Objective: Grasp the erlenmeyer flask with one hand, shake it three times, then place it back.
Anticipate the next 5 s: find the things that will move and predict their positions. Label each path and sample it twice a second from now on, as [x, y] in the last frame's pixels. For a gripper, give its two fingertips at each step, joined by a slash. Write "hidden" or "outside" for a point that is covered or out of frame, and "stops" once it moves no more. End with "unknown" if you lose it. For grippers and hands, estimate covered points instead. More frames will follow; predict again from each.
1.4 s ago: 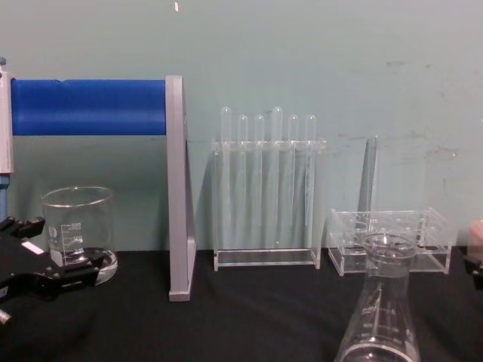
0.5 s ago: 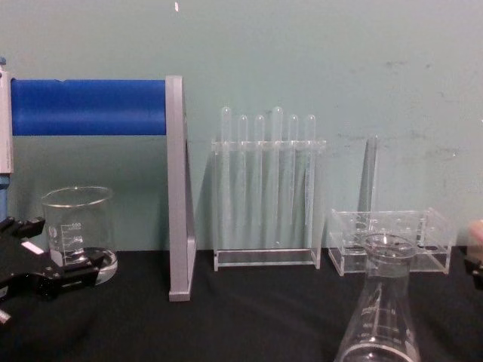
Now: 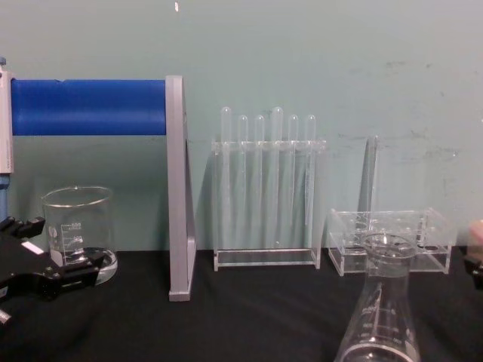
glass erlenmeyer flask: [380, 327] [380, 327] [380, 327] [380, 327] [380, 327] [380, 327] [380, 327] [380, 327] [381, 327] [383, 326] [386, 306]
right black gripper: [468, 264]/[481, 235] [457, 280]/[481, 253] [447, 296]/[481, 270] [424, 303]/[469, 278] [381, 295]/[435, 270] [351, 285]/[410, 262] [344, 282]/[403, 259] [341, 281]/[399, 257] [347, 278]/[392, 261] [352, 275]/[386, 264] [357, 251]/[388, 241]

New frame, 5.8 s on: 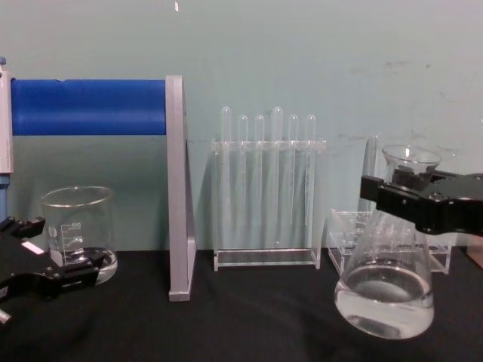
glass erlenmeyer flask: [392, 252] [389, 258] [387, 262] [352, 271] [308, 288] [321, 281] [386, 253] [412, 247] [379, 261] [346, 275] [340, 277]
right black gripper: [365, 187]/[396, 179] [362, 193]/[393, 184] [360, 197]/[391, 188] [323, 204]/[355, 195] [273, 220]/[308, 206] [287, 214]/[321, 202] [358, 190]/[389, 182] [386, 187]/[417, 179] [351, 198]/[382, 189] [315, 210]/[347, 198] [307, 212]/[340, 200]

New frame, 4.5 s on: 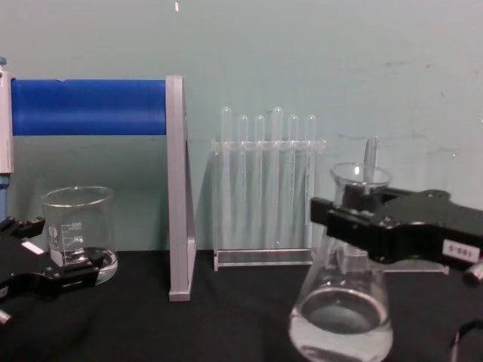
glass erlenmeyer flask: [346, 275] [340, 277] [338, 278] [388, 259] [429, 245] [431, 245] [388, 258] [341, 275] [331, 279] [371, 262] [411, 249]
right black gripper: [315, 210]/[347, 198] [307, 212]/[340, 200] [304, 213]/[337, 201] [359, 196]/[390, 187] [404, 186]/[435, 179] [406, 186]/[437, 179] [361, 197]/[392, 188] [309, 210]/[341, 198] [297, 215]/[329, 202] [340, 199]/[372, 189] [383, 189]/[414, 180]

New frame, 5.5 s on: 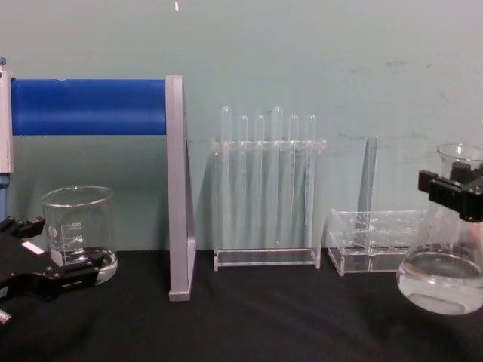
glass erlenmeyer flask: [448, 238] [411, 250] [386, 259] [376, 273] [367, 295] [357, 317] [356, 327] [357, 331] stops
right black gripper: [423, 181]/[454, 173] [384, 190]/[415, 181] [358, 197]/[389, 188] [346, 212]/[377, 202] [337, 238]/[368, 227] [327, 263]/[358, 254] [324, 275]/[355, 265] [324, 281]/[355, 271] [322, 284]/[357, 272] [316, 287]/[363, 265] [314, 293]/[373, 261]

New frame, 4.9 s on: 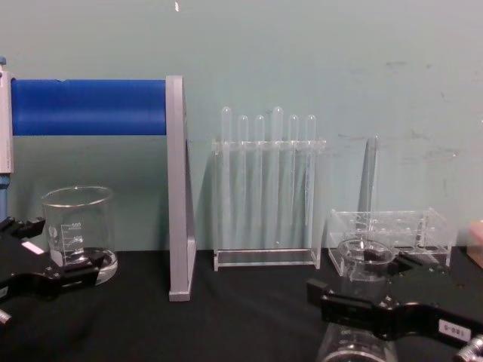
right black gripper: [311, 291]/[370, 258] [325, 301]/[387, 272] [371, 332]/[429, 296] [394, 315]/[452, 280] [410, 285]/[469, 254] [421, 262]/[481, 234] [419, 266]/[480, 237] stops

